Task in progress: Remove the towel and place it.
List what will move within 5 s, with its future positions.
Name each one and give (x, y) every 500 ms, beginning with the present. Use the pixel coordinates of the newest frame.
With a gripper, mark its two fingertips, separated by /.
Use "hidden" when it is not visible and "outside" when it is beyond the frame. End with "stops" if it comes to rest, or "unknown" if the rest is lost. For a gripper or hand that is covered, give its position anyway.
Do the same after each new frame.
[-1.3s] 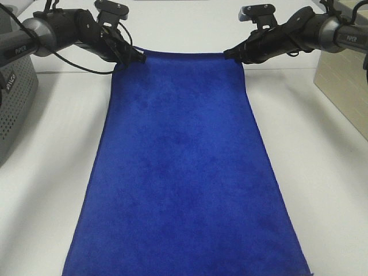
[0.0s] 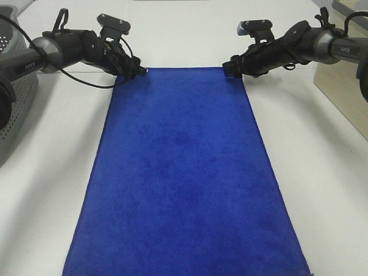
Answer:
left gripper: (143, 74)/(146, 70) (103, 74)/(125, 78) outside outside outside outside outside outside outside outside outside
right gripper: (223, 67)/(226, 75) (230, 62)/(246, 66) outside outside outside outside outside outside outside outside outside

